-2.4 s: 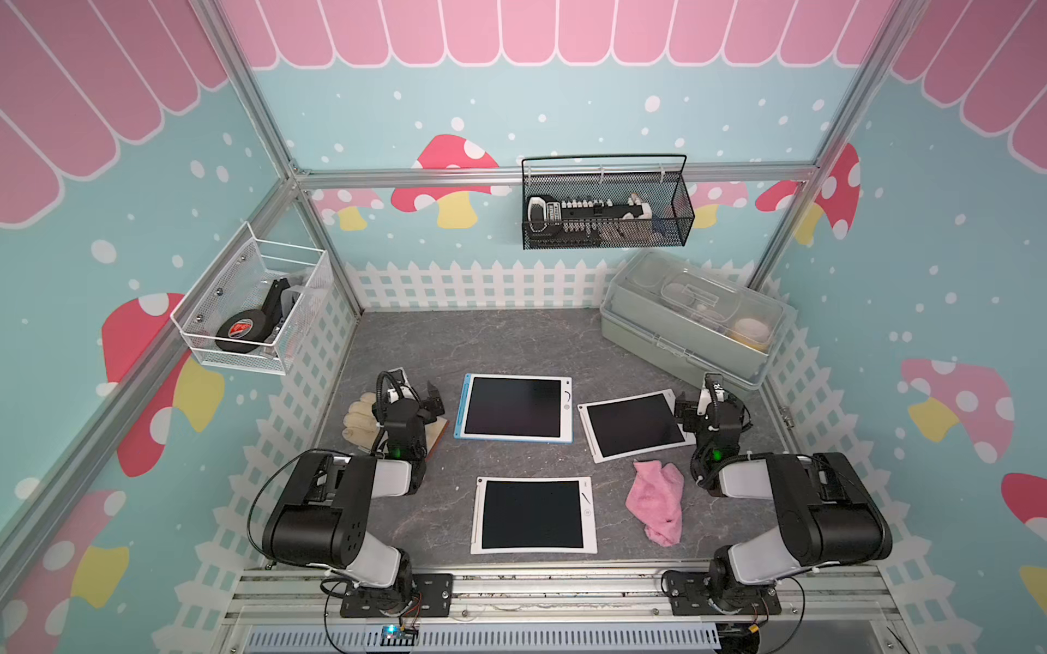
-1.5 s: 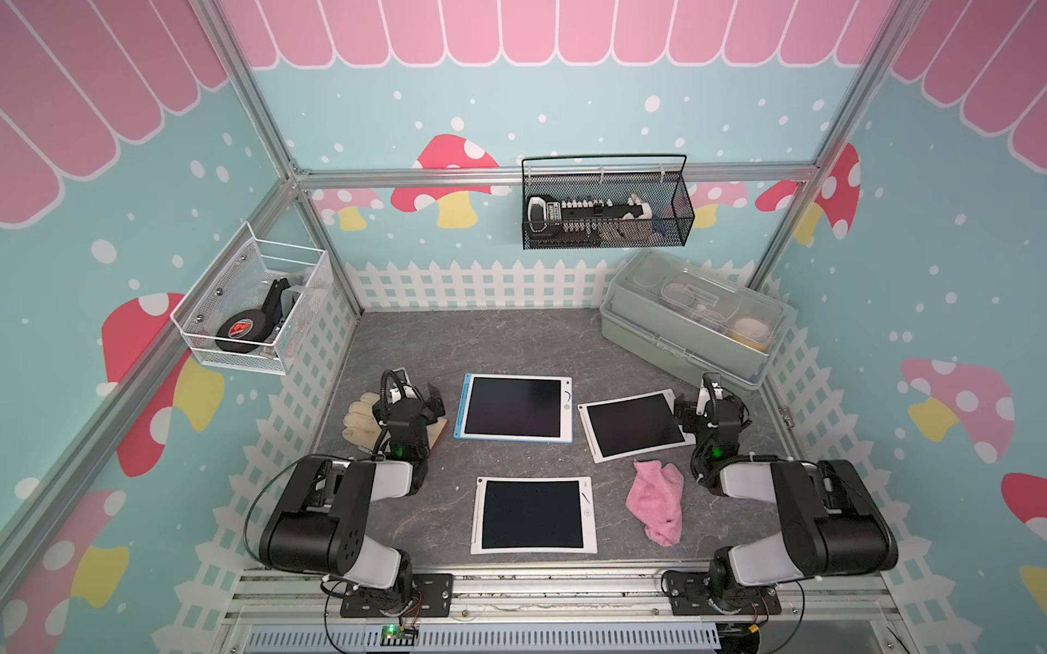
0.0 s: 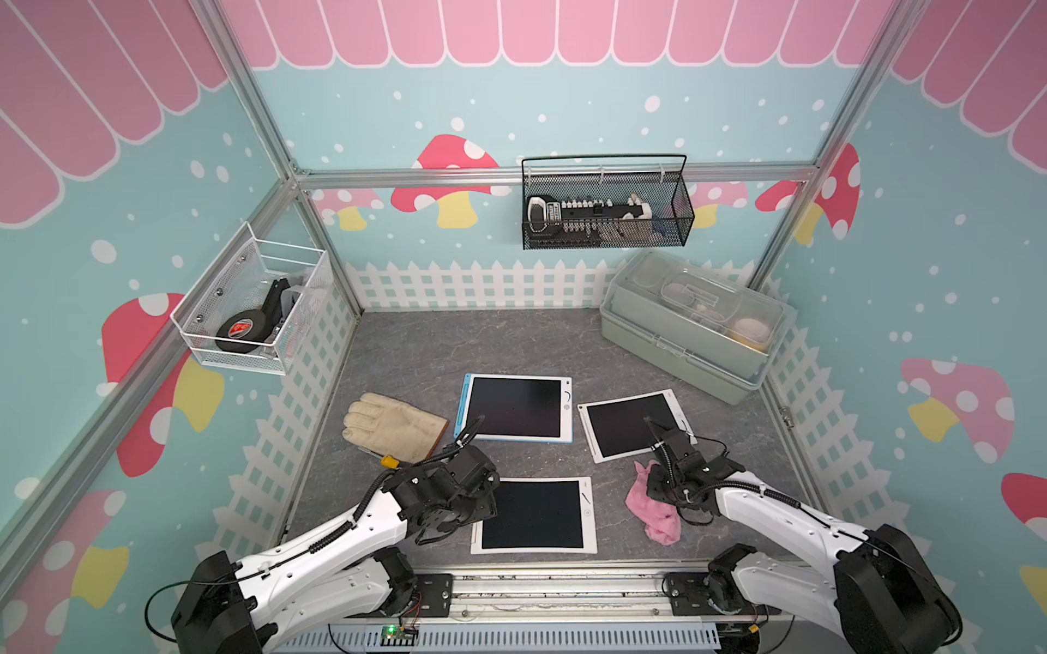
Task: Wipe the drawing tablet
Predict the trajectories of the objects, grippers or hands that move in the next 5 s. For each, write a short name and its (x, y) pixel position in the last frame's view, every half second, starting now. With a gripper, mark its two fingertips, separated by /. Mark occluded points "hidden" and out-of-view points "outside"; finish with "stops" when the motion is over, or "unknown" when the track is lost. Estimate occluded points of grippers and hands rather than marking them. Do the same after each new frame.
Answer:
large white drawing tablet: (533, 515) (533, 515) (533, 515) (537, 512) (545, 502) (546, 503) stops
pink cloth: (654, 502) (609, 493) (580, 488) (572, 482) (556, 458) (554, 466) (568, 472) (592, 476) (599, 480) (580, 486) (575, 489)
robot's left gripper: (467, 512)/(493, 502) (457, 522)/(478, 515) (465, 521)/(481, 515) (480, 509)/(491, 504) (486, 499)/(494, 496) (488, 497)/(495, 494) (492, 494)/(497, 491) stops
robot's right gripper: (655, 487)/(663, 489) (619, 454)/(621, 454) (573, 471)/(575, 470) (579, 467)/(581, 467) (554, 441)/(555, 441) (587, 461)/(589, 460) (587, 473)/(588, 472) (584, 475)/(586, 474) (577, 477)/(578, 476) (607, 489)/(608, 489) (595, 493)/(597, 493)

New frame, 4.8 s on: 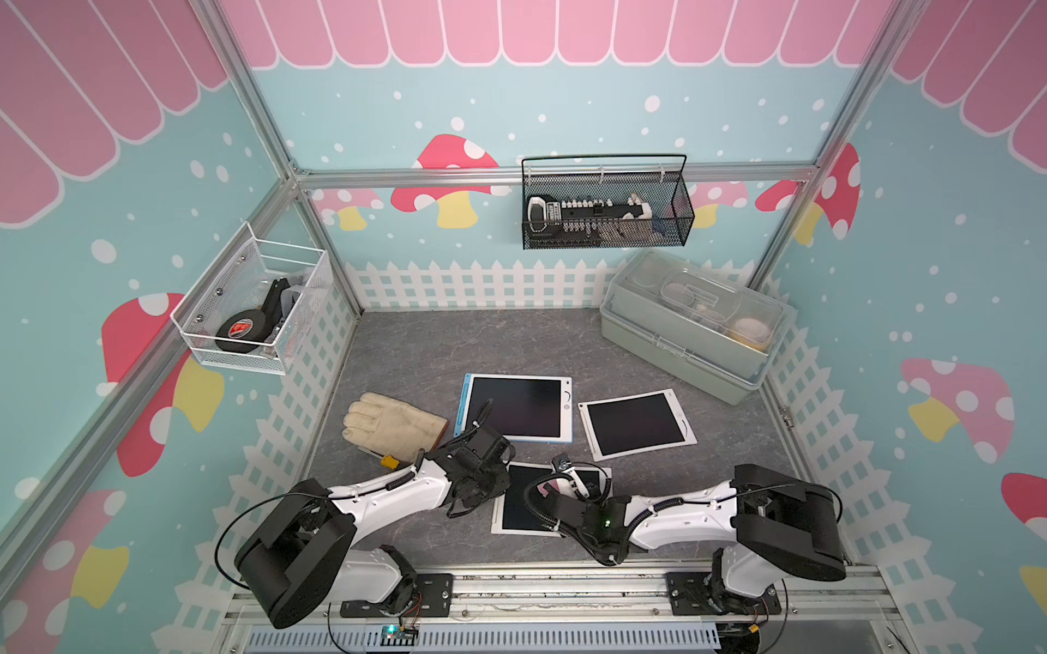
pink cloth: (569, 492) (584, 485) (598, 478) (604, 475) (596, 478) (587, 480) (605, 494) (591, 495) (575, 494) (579, 489) (539, 471)
robot's right gripper: (566, 495)/(568, 494) (580, 498)/(581, 497) (618, 492)/(619, 492) (628, 493)/(630, 493) (647, 479)/(649, 479) (602, 477)/(603, 477) (617, 478)/(619, 478) (591, 488)/(593, 487) (547, 488)/(549, 487) (596, 479)/(597, 479) (542, 453)/(544, 453)

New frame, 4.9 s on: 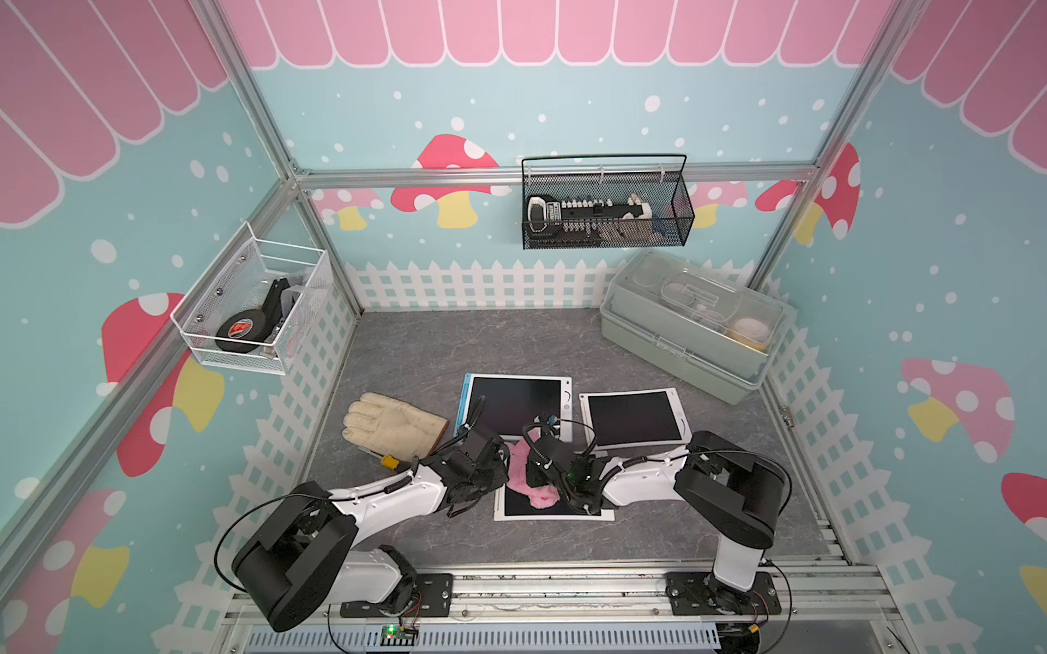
pink cloth: (532, 471) (554, 468) (524, 461) (531, 475) (543, 485) (540, 495) (542, 500) (544, 504) (532, 503) (524, 500) (534, 494)
robot's right gripper: (531, 457)/(533, 456) (537, 452)/(539, 452) (539, 451)/(540, 451) (511, 465)/(512, 465) (516, 476)/(517, 476) (530, 491)/(531, 490) (546, 490)/(548, 489) (528, 493)/(530, 492) (505, 492)/(507, 491) (572, 469)/(573, 469) (506, 490)/(507, 489)

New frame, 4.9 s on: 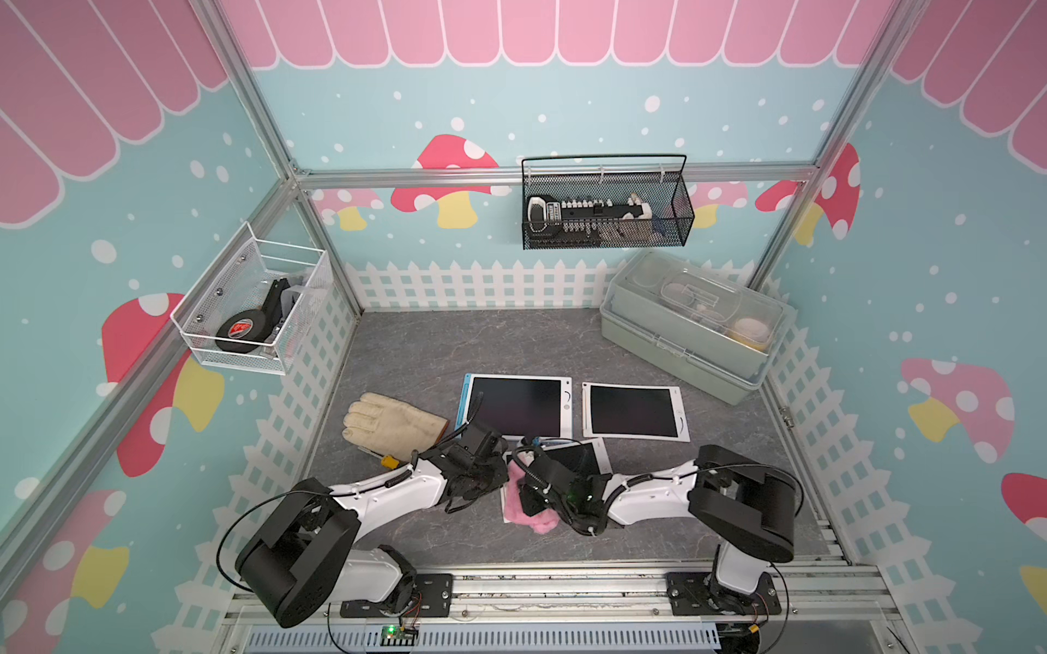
pink cloth: (527, 497) (561, 484) (563, 482) (543, 482) (614, 477) (682, 485) stops
robot's left gripper: (501, 480)/(502, 480) (500, 480)/(502, 479) (486, 477)/(497, 472) (490, 475)/(497, 472) (488, 477)/(498, 472) (498, 480)/(513, 471) (501, 484)/(513, 475) (507, 481)/(515, 473) (514, 480)/(520, 473) stops
robot's right gripper: (519, 482)/(521, 482) (559, 469)/(561, 468) (558, 467)/(560, 467) (519, 476)/(520, 475) (610, 443)/(612, 443) (682, 469)/(701, 475) (674, 420)/(704, 430) (621, 457)/(643, 465) (608, 454)/(622, 462) (606, 446)/(614, 453) (598, 454)/(600, 457)

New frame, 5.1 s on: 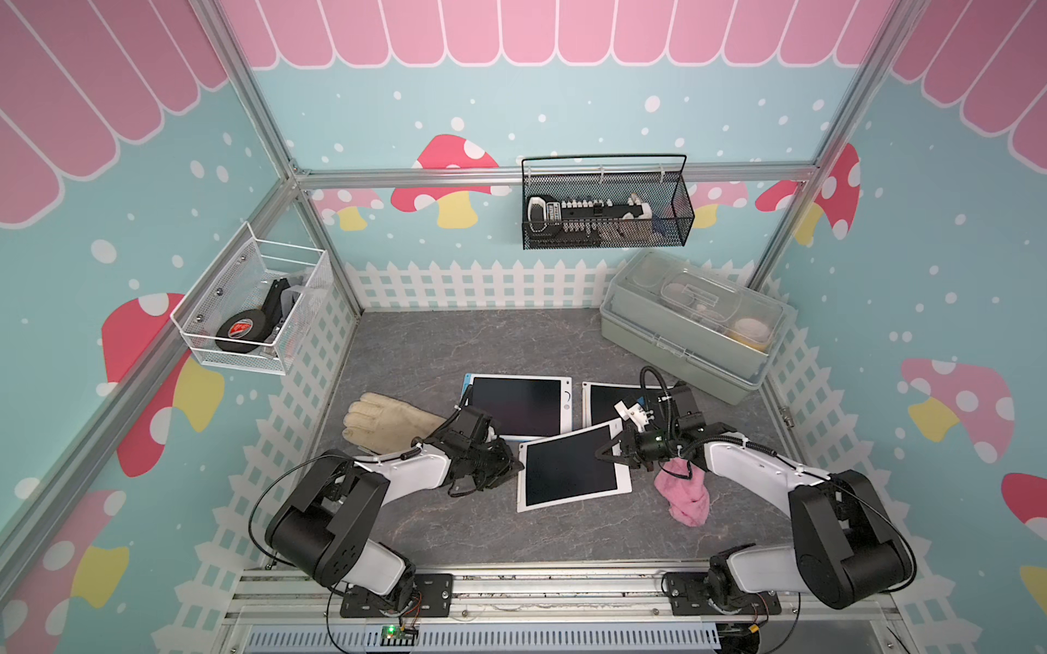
large white drawing tablet: (573, 466) (570, 425) (564, 407) (549, 404) (539, 366) (527, 330) (523, 317) (525, 318) (541, 327) (561, 338) (553, 398)
robot's left gripper: (518, 473)/(524, 467) (503, 413)/(516, 381) (523, 400)/(533, 363) (529, 396)/(534, 376) (528, 371)/(528, 370) (508, 312)/(508, 312) (520, 306)/(520, 306) (513, 308)/(513, 308) (521, 315)/(521, 314) (522, 336)/(519, 307) (472, 399)/(493, 366)
robot's right gripper: (596, 455)/(597, 455) (588, 418)/(589, 417) (581, 410)/(582, 409) (559, 416)/(559, 414) (555, 416)/(578, 375) (608, 329)/(633, 338) (566, 341)/(571, 359) (591, 346)/(595, 369) (553, 327)/(555, 341) (560, 339)/(560, 341) (573, 409)/(574, 410)

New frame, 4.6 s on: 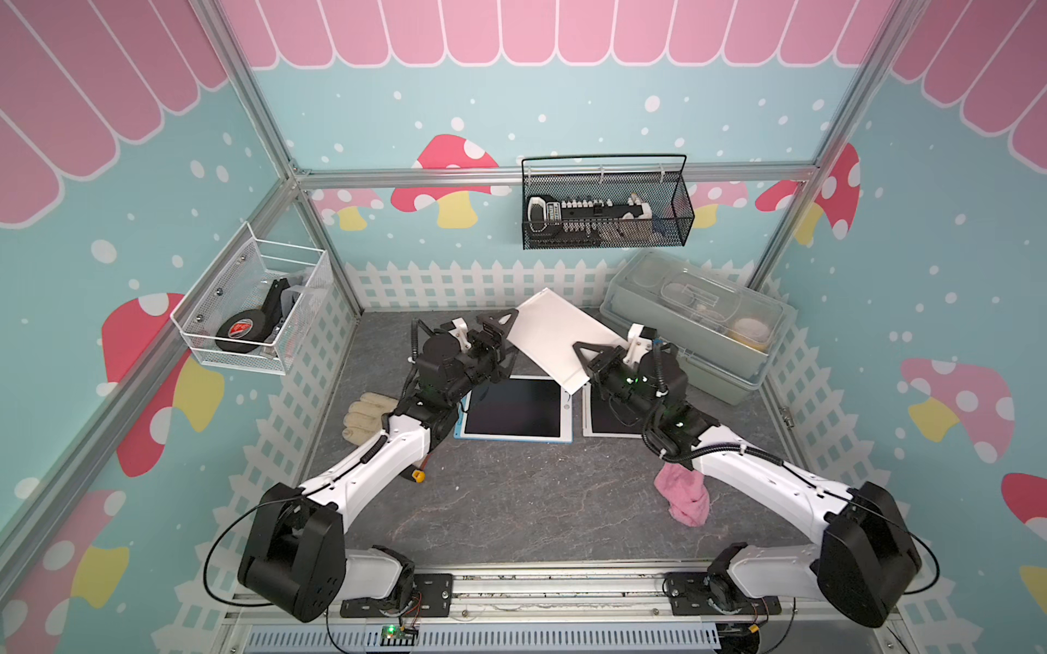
large white drawing tablet: (564, 340) (551, 413) (537, 486) stops
pink cloth: (684, 489) (684, 489) (684, 489) (684, 489) (684, 489) (684, 492) (652, 442) (608, 413) (566, 429) (566, 435) (573, 440)
robot's left gripper: (518, 346)/(517, 312) (464, 409)/(487, 378) (464, 453)/(492, 428) (465, 463)/(493, 439) (467, 471)/(495, 447) (473, 481)/(500, 460) (469, 497)/(492, 483) (475, 497)/(490, 490) (482, 497)/(491, 493) stops
robot's right gripper: (576, 344)/(577, 346) (568, 443)/(568, 443) (557, 480)/(558, 480) (568, 472)/(581, 479) (644, 440)/(678, 449) (676, 472)/(705, 486) (684, 470)/(686, 471) (607, 430)/(609, 430) (574, 439)/(576, 439) (525, 451)/(527, 451) (577, 444)/(579, 444)

